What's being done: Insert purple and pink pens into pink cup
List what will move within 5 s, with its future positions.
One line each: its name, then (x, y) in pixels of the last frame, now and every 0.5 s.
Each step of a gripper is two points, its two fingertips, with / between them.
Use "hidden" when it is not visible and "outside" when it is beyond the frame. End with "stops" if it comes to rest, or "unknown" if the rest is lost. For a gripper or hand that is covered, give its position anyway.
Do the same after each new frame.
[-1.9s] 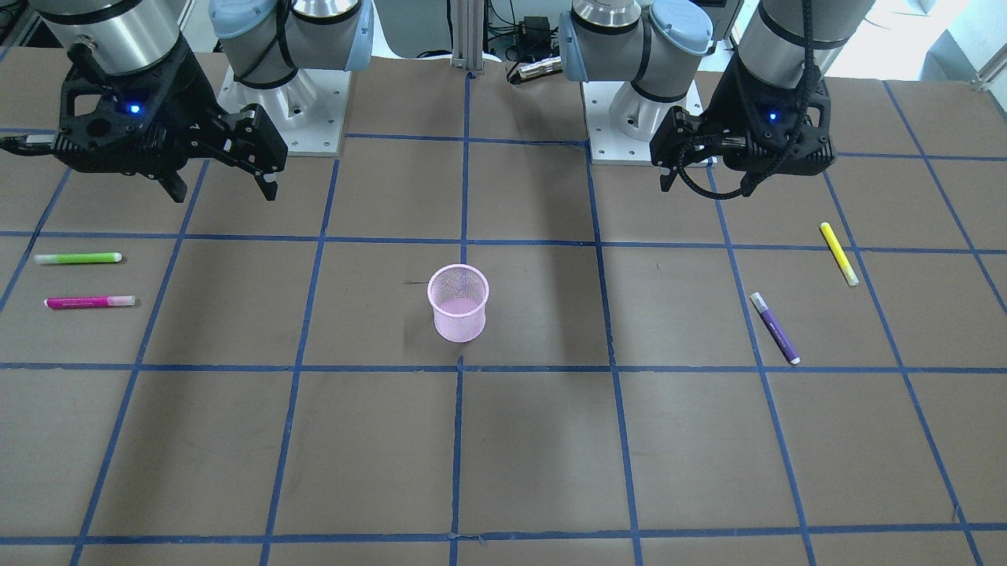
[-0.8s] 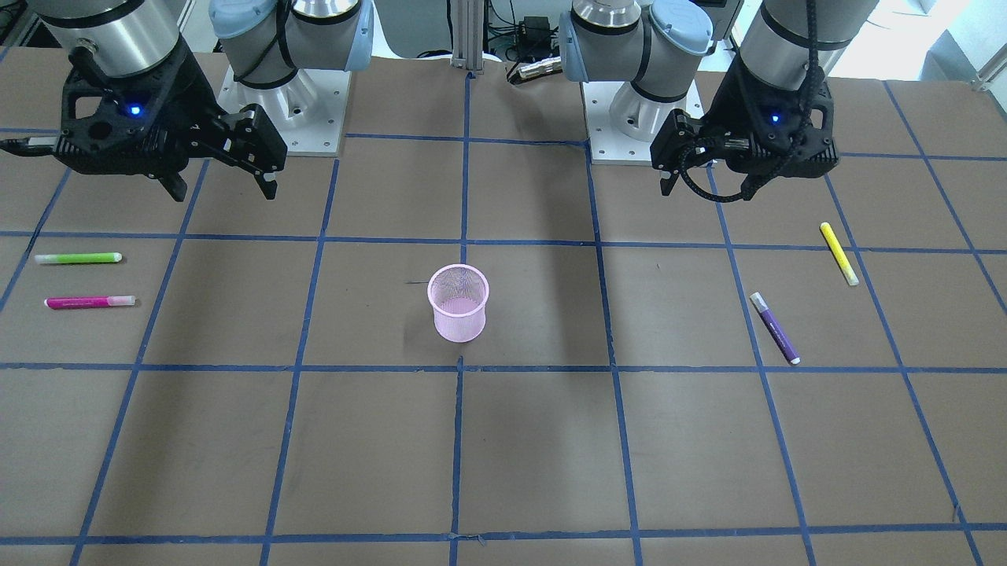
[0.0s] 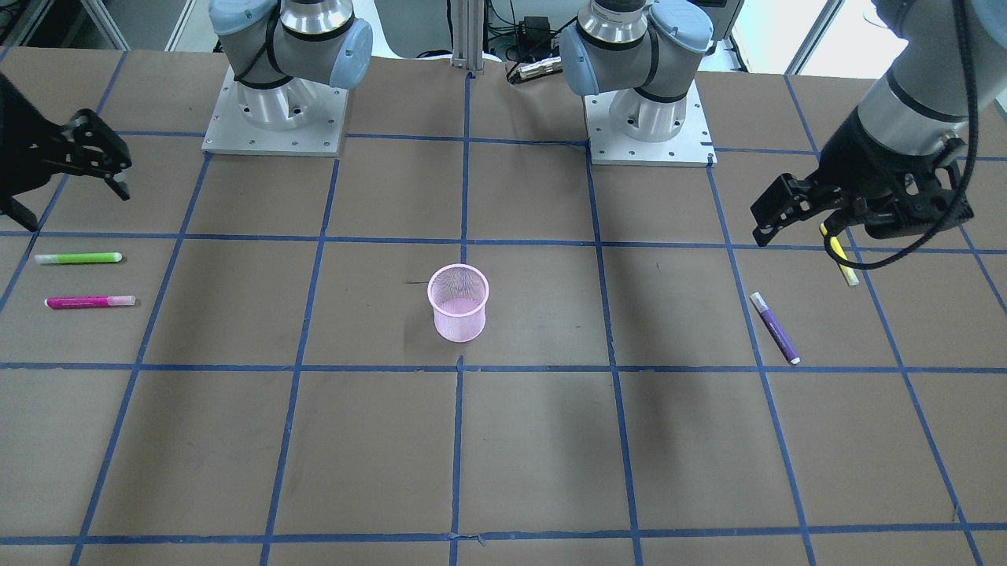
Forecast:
pink pen: (90, 302) (90, 302) (90, 302) (90, 302) (90, 302) (90, 302) (88, 302) (79, 304) (70, 306) (76, 297) (135, 281)
purple pen: (774, 329) (774, 329) (774, 329) (774, 329) (774, 329) (774, 329) (774, 329) (773, 329) (772, 329) (782, 331) (800, 336)
robot's left gripper: (824, 233)/(759, 242) (847, 288)/(791, 303) (836, 310)/(791, 329) (824, 324)/(782, 344) (820, 343)/(780, 363) (812, 349)/(779, 365) (807, 349)/(779, 363) (804, 349)/(779, 361) (797, 349)/(781, 358) (794, 352)/(787, 356) (834, 362)/(826, 367)
robot's right gripper: (122, 194)/(37, 222) (25, 216)/outside outside (21, 279)/(2, 331) (58, 290)/(41, 335) (60, 295)/(46, 335) (58, 298)/(49, 326) (56, 307)/(53, 316) (50, 306)/(47, 316) (22, 293)/(17, 303) (73, 269)/(69, 280)

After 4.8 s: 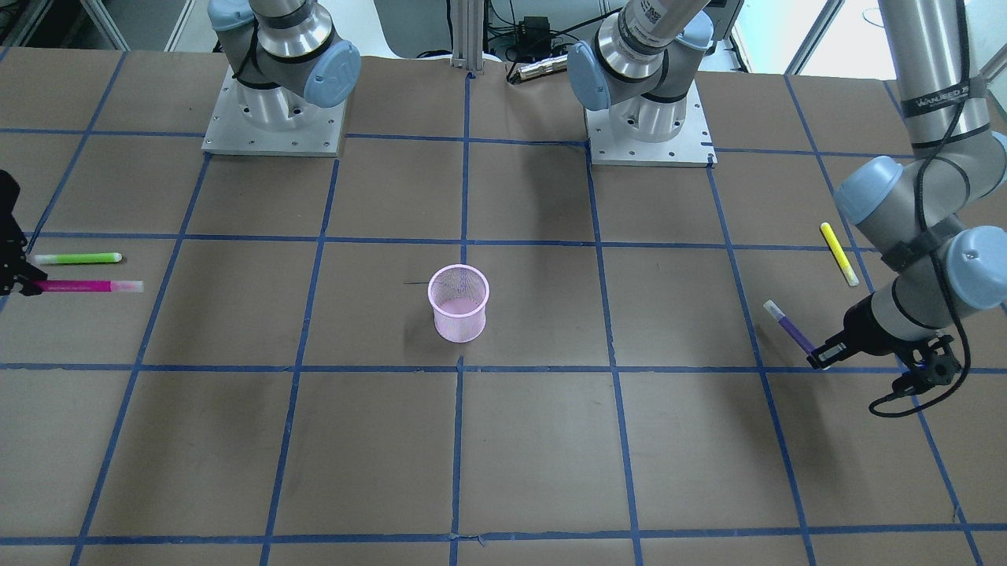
pink pen: (88, 286) (207, 274) (326, 262) (381, 271) (420, 285) (449, 296) (455, 300) stops
purple pen: (796, 335) (805, 338) (815, 342) (808, 349) (797, 357) (771, 360) (700, 349) (587, 324) (497, 301) (476, 293) (471, 293)
robot's left gripper: (816, 358)/(809, 362) (845, 367)/(836, 372) (844, 368)/(834, 372) (840, 374)/(830, 378) (833, 384)/(823, 389) (806, 388)/(795, 392) (724, 376)/(713, 381) (594, 358)/(583, 362) (512, 321)/(501, 325) (491, 311)/(480, 316) (489, 313)/(478, 317)
robot's right gripper: (41, 280)/(37, 291) (151, 257)/(148, 268) (280, 245)/(278, 256) (369, 247)/(367, 257) (395, 261)/(393, 270) (395, 258)/(385, 286) (357, 241)/(326, 287) (269, 201)/(204, 241) (254, 199)/(170, 205) (253, 211)/(175, 200) (254, 220)/(177, 206)

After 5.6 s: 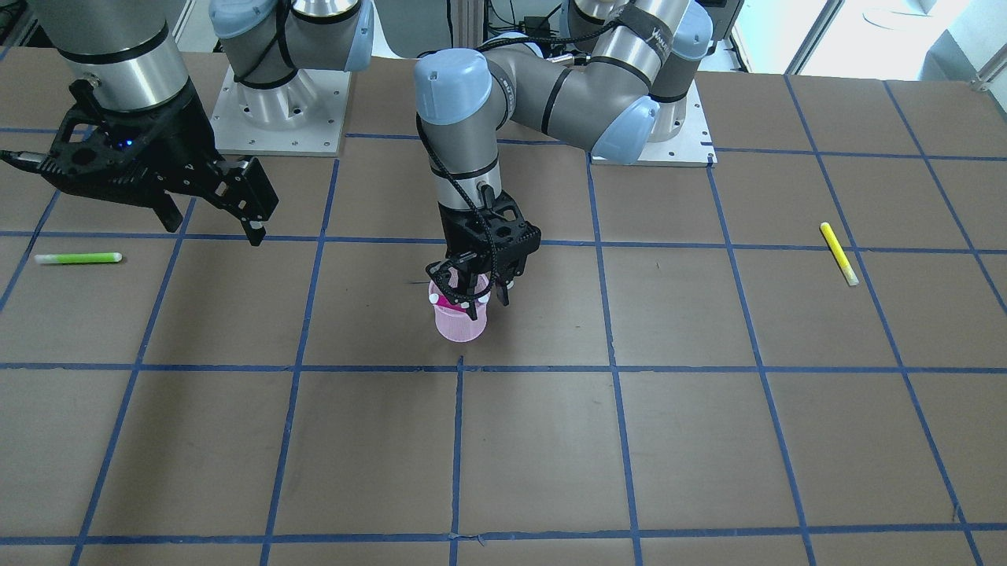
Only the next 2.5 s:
robot's left gripper: (500, 305)/(476, 316) (510, 292)/(458, 315) (565, 297)/(500, 316) (663, 274)/(592, 282) (723, 237)/(653, 246) (729, 226)/(659, 228)

